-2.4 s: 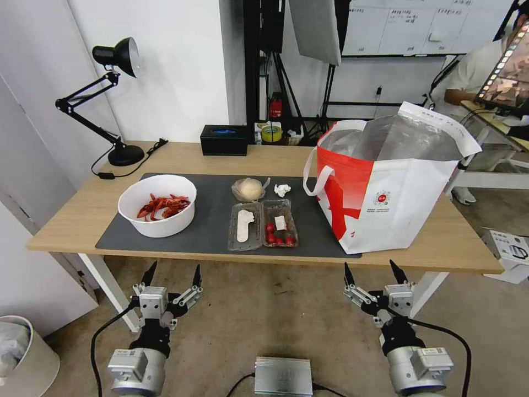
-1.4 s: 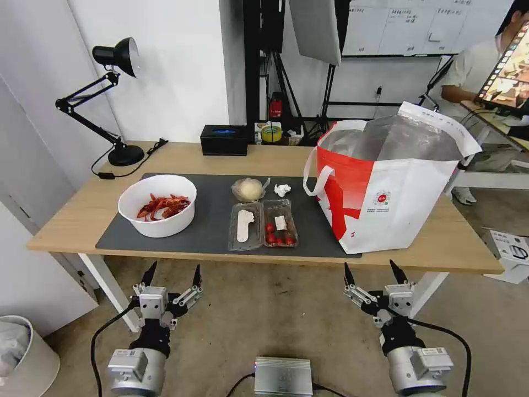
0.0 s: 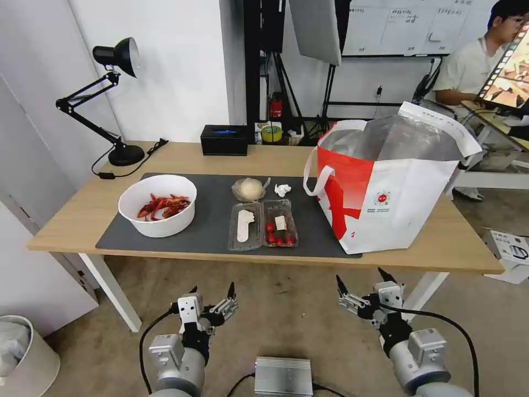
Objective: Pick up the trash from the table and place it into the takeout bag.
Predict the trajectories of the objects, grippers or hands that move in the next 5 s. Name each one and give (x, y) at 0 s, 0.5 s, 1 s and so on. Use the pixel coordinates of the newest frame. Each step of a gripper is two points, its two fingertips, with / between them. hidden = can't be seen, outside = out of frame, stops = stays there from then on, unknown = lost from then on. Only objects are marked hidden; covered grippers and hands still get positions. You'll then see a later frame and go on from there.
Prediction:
robot's left gripper: (195, 289)/(233, 284) (213, 282)/(245, 268) (233, 278)/(253, 255) (235, 269)/(248, 243) (232, 268)/(244, 239) (243, 262)/(255, 233) (248, 261)/(260, 233) (252, 257)/(263, 229) (253, 254)/(264, 226) (254, 252)/(265, 225) (249, 248)/(259, 220)
robot's right gripper: (380, 271)/(338, 278) (379, 267)/(337, 275) (373, 269)/(332, 276) (370, 270)/(329, 278) (364, 272)/(324, 280) (366, 273)/(326, 280) (363, 275)/(324, 282) (364, 276)/(325, 283) (363, 277)/(324, 284) (363, 278)/(324, 285) (360, 280)/(321, 287)

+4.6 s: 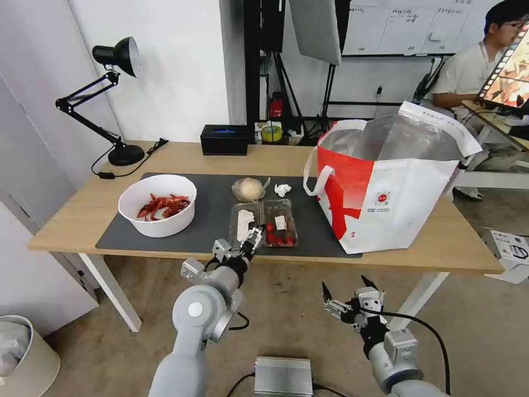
clear plastic clamshell box with cherry tomatoes: (264, 225) (264, 224) (264, 222) (269, 222) (274, 222) (279, 222) stops
robot's left gripper: (253, 252)/(264, 225) (248, 247)/(258, 219) (247, 241)/(256, 213) (248, 232)/(257, 203) (262, 234)/(272, 206) (271, 234)/(283, 207) (280, 223)/(298, 200) (278, 210)/(296, 211) (292, 213)/(294, 214) (284, 220)/(284, 220) (280, 227)/(280, 227)
robot's right gripper: (363, 279)/(324, 285) (359, 281)/(320, 287) (355, 282)/(317, 288) (356, 281)/(317, 287) (359, 280)/(320, 286) (364, 280)/(324, 286) (368, 278)/(328, 285) (373, 278)/(333, 284) (372, 277)/(332, 283) (354, 250)/(323, 247) (353, 229)/(332, 219)

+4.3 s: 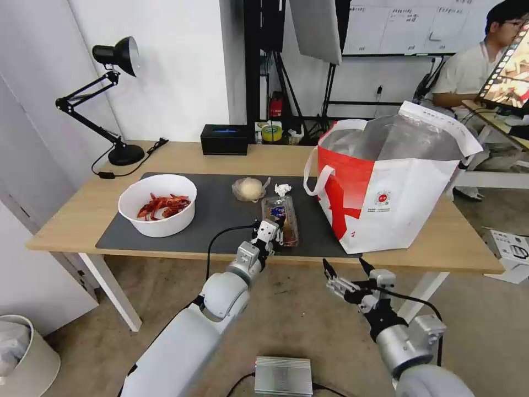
robot's left gripper: (285, 218)/(285, 218) (282, 225)/(282, 225) (280, 228)/(280, 228) (280, 230)/(280, 230) (276, 228)/(276, 228) (276, 226)/(276, 226) (275, 225)/(275, 225) (273, 224)/(273, 224) (275, 225)/(275, 225) (277, 225)/(277, 225) (279, 226)/(279, 226)
robot's right gripper: (362, 263)/(325, 263) (353, 234)/(328, 227) (349, 225)/(332, 210) (332, 221)/(317, 205) (318, 219)/(303, 202) (309, 217)/(292, 199) (301, 218)/(283, 201) (293, 219)/(275, 201) (288, 217)/(269, 200) (287, 217)/(267, 200) (285, 218)/(265, 202)

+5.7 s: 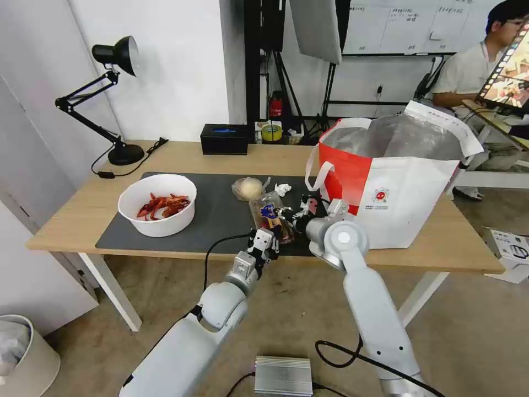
clear plastic clamshell box with cherry tomatoes: (272, 219) (272, 222) (269, 221) (267, 209) (307, 162) (347, 115) (387, 106) (386, 127) (379, 141) (374, 149) hidden
robot's left gripper: (279, 226)/(279, 226) (278, 224)/(278, 224) (253, 219)/(253, 219) (216, 237)/(223, 238) (188, 239)/(216, 242) (178, 241)/(217, 245) (185, 242)/(223, 246) stops
robot's right gripper: (278, 214)/(273, 210) (277, 215)/(277, 215) (276, 213)/(276, 213) (272, 198)/(272, 198) (284, 148)/(284, 148) (351, 98)/(350, 98) (408, 93)/(408, 93) (404, 113)/(403, 113) (394, 130)/(394, 130) (396, 137)/(382, 129) (401, 119)/(376, 101)

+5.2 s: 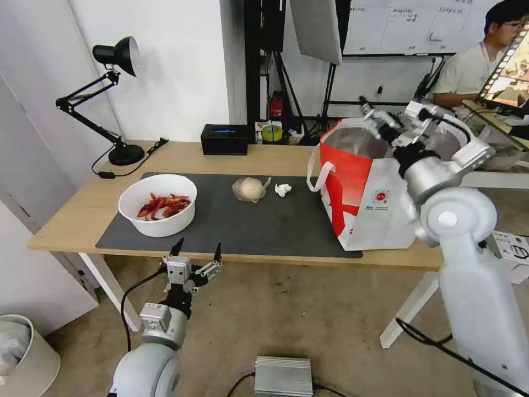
robot's left gripper: (182, 240)/(220, 245) (175, 240)/(214, 243) (173, 247)/(210, 252) (176, 257)/(212, 266) (181, 260)/(216, 270) (180, 260)/(216, 269) (182, 258)/(217, 268) (184, 256)/(219, 266) stops
robot's right gripper: (387, 114)/(361, 99) (353, 178)/(318, 185) (339, 225)/(304, 236) (331, 257)/(297, 267) (332, 259)/(298, 269) (331, 257)/(297, 267) (323, 237)/(291, 245) (315, 218)/(283, 221) (306, 205)/(274, 204) (295, 204)/(263, 202) (298, 196)/(267, 192)

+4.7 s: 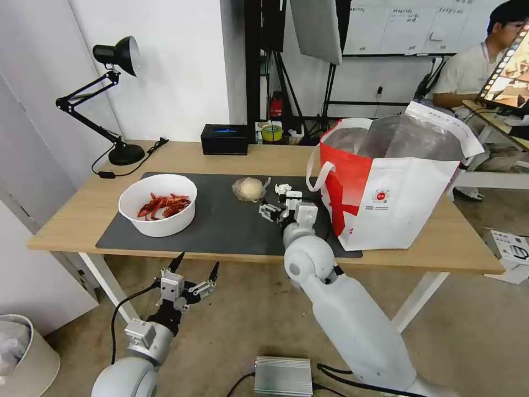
robot's left gripper: (183, 255)/(218, 264) (184, 256)/(220, 265) (184, 257)/(220, 265) (187, 257)/(222, 266) (188, 259)/(223, 267) stops
robot's right gripper: (297, 202)/(265, 200) (298, 189)/(266, 185) (303, 179)/(272, 174) (306, 184)/(277, 182) (306, 186)/(277, 186) (305, 183)/(276, 184) (307, 183)/(278, 185) (306, 180)/(277, 184) (303, 178)/(274, 182) (300, 183)/(273, 186) (298, 179)/(270, 184)

